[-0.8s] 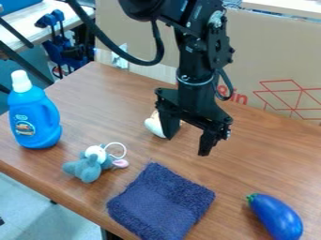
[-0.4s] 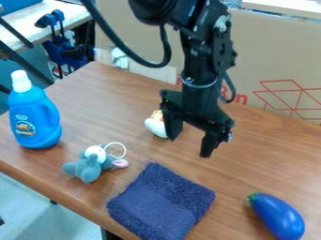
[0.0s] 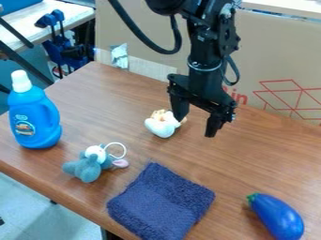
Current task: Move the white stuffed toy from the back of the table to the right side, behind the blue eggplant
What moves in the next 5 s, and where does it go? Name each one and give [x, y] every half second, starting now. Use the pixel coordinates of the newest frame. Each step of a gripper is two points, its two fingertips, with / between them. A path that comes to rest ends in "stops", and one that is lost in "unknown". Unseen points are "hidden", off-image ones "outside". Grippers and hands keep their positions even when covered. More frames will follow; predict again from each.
white stuffed toy: [165, 124] [165, 124] [163, 124] [156, 122] [152, 123] [193, 123] [265, 131] [297, 151] [298, 167] [300, 167] [301, 166]
black robot gripper: [179, 121]/[209, 137] [164, 119]/[193, 133] [153, 116]/[180, 130] [144, 128]/[170, 140] [143, 132]/[161, 139] [184, 131]/[200, 138] [255, 138]/[272, 148] [286, 157]/[303, 169] [286, 173]/[304, 185] [273, 160]/[300, 174] [260, 148]/[295, 162]

